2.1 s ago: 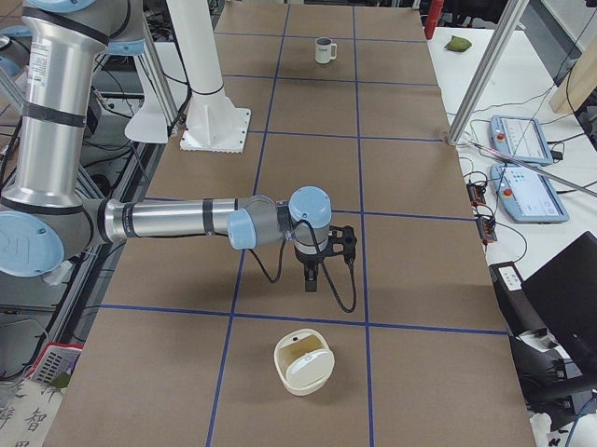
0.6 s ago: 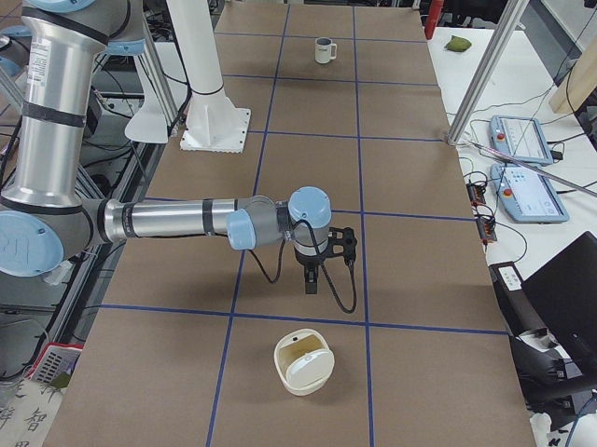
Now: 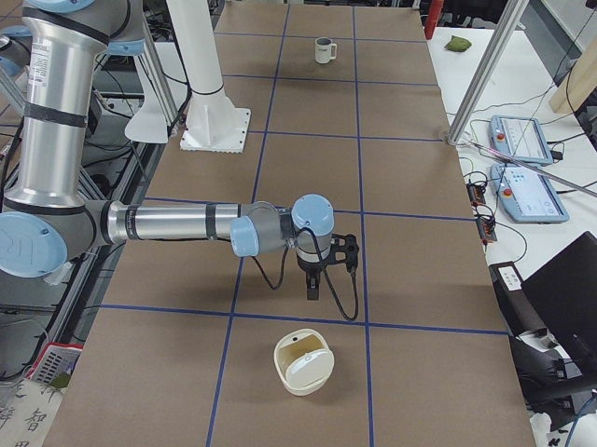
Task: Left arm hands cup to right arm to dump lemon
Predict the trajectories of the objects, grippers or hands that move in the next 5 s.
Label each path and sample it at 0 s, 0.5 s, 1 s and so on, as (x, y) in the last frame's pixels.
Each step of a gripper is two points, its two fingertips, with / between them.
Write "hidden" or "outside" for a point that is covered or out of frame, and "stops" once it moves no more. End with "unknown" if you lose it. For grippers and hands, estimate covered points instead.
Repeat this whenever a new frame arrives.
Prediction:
white mug: (324, 50) (324, 50) (324, 50) (324, 50) (324, 50) (330, 46) (339, 46) (353, 54) (367, 62) (371, 70) (372, 78)
robot's left gripper: (329, 6)/(328, 13) (329, 24)/(327, 32) (329, 35)/(328, 43) (326, 41)/(324, 48) (324, 46)/(324, 48) (327, 43)/(327, 43) (337, 39)/(337, 39) (351, 41)/(351, 42) (364, 53)/(365, 53) (371, 66)/(372, 66) (369, 72)/(369, 72)
robot's right gripper: (314, 265)/(314, 295) (316, 265)/(318, 295) (317, 265)/(319, 295) (317, 265)/(319, 296) (317, 265)/(319, 295) (320, 262)/(322, 292) (326, 252)/(333, 281) (351, 216)/(363, 241) (375, 168)/(389, 188) (378, 128)/(389, 144) (362, 111)/(373, 125)

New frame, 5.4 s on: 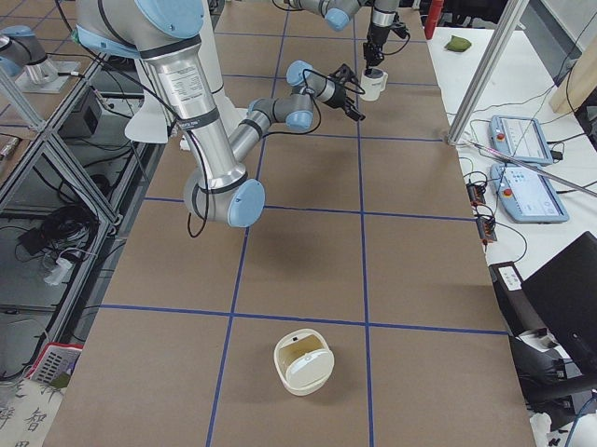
white mug: (372, 85) (373, 88) (373, 90) (369, 94) (365, 95) (361, 94) (356, 95) (353, 96) (351, 95) stops
robot's left gripper: (368, 76)/(368, 76) (371, 79)/(371, 80) (368, 81)/(368, 81) (364, 84)/(364, 85) (360, 87)/(360, 88) (357, 85)/(357, 86) (352, 86)/(352, 87) (345, 87)/(346, 88) (343, 87)/(343, 87) stops
robot's right gripper: (353, 105)/(364, 119) (346, 97)/(356, 111) (347, 100)/(356, 113) (345, 96)/(354, 110) stops

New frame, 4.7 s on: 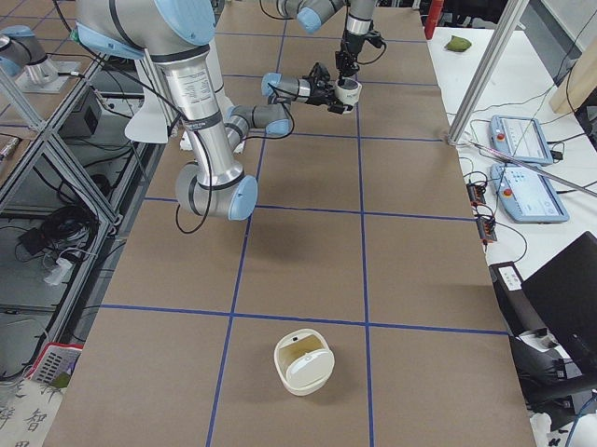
white mug: (348, 95) (347, 95) (348, 104) (352, 121) (356, 137) (367, 167) (376, 197) (352, 227) (328, 258) (303, 288) (293, 303)
yellow lemon: hidden hidden hidden hidden (356, 138) (366, 168) (375, 198) (351, 229) (326, 259) (301, 290) (292, 303)
robot's left gripper: (341, 87)/(341, 87) (340, 86)/(341, 87) (336, 73)/(346, 82) (343, 64)/(354, 74) (344, 67)/(355, 77) (345, 70)/(356, 80) (345, 71)/(355, 81) (343, 73)/(353, 84) stops
robot's right gripper: (345, 96)/(352, 109) (344, 96)/(351, 109) (344, 97)/(351, 109) (343, 105)/(350, 120) (355, 136)/(363, 153) (380, 162)/(388, 181) (372, 197)/(380, 219) (345, 238)/(353, 264) (323, 269)/(330, 297) (305, 281)/(309, 312) (296, 295)/(296, 328)

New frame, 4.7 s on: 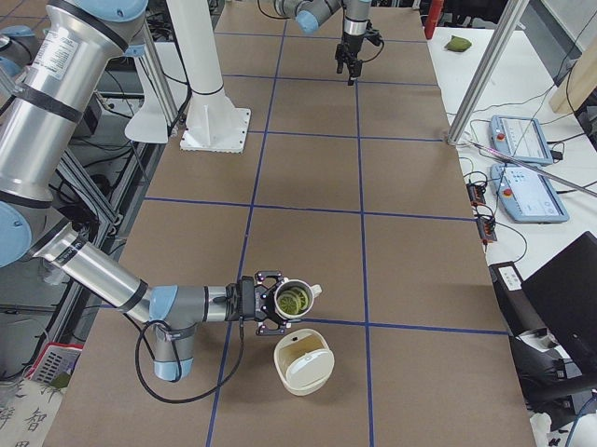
white mug: (293, 300) (293, 305) (294, 309) (301, 310) (308, 310) (312, 310) (314, 308) (313, 310) (312, 313) (312, 316) (312, 319)
robot's right gripper: (300, 287)/(302, 319) (294, 297)/(294, 329) (300, 292)/(297, 322) (312, 292)/(306, 319) (319, 291)/(310, 314) (322, 292)/(311, 311) (327, 292)/(315, 307) (326, 296)/(313, 305) (331, 304)/(318, 306) (324, 313)/(311, 309) (328, 314)/(315, 305)

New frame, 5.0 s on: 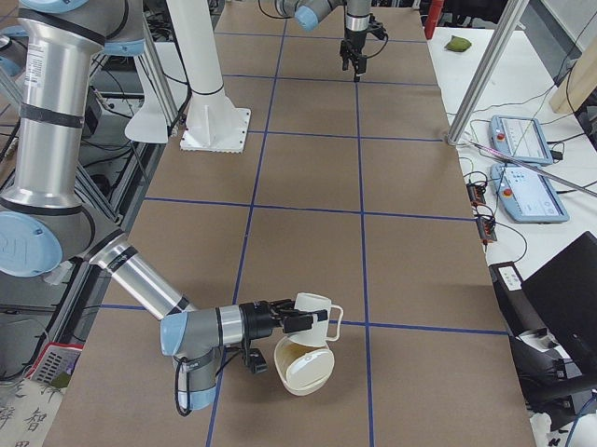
white mug: (312, 319) (311, 318) (311, 317) (319, 306) (335, 291) (356, 275) (375, 245) (393, 213) (411, 181) (401, 156) (385, 139)
robot's left gripper: (346, 73)/(357, 84) (347, 72)/(357, 82) (347, 69)/(358, 80) (347, 68)/(358, 79) (348, 68)/(359, 79) (348, 68)/(358, 80) (350, 68)/(360, 79) (359, 62)/(368, 74) (369, 62)/(379, 73) (377, 65)/(387, 76) (379, 67)/(389, 77)
robot's right gripper: (328, 314)/(315, 305) (329, 315)/(316, 302) (327, 316)/(314, 300) (333, 302)/(319, 290) (350, 283)/(336, 285) (371, 260)/(355, 274) (389, 235)/(377, 259) (409, 198)/(403, 226) (414, 167)/(414, 191) (397, 148)/(399, 167) (380, 136)/(383, 153)

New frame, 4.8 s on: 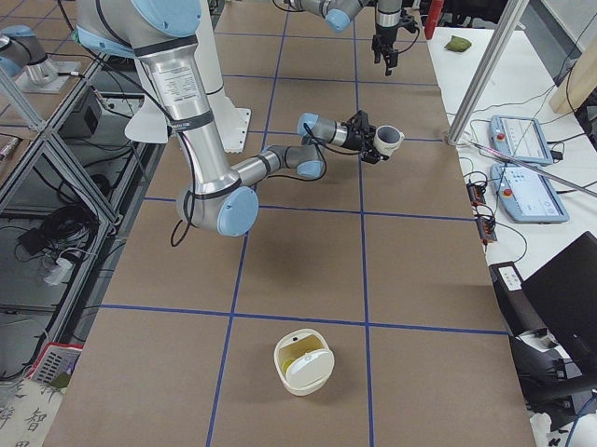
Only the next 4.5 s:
white mug: (387, 142) (380, 132) (373, 123) (367, 114) (367, 111) (366, 108) stops
robot's left gripper: (378, 66)/(389, 77) (380, 68)/(390, 79) (371, 76)/(381, 87) (364, 81)/(374, 92) (361, 85)/(370, 95) (361, 87)/(369, 96) (361, 89)/(368, 97) (360, 91)/(366, 99) (359, 94)/(364, 100) (361, 97)/(361, 98)
robot's right gripper: (384, 140)/(386, 157) (374, 128)/(378, 143) (370, 122)/(373, 135) (367, 115)/(371, 128) (367, 110)/(371, 123) stops

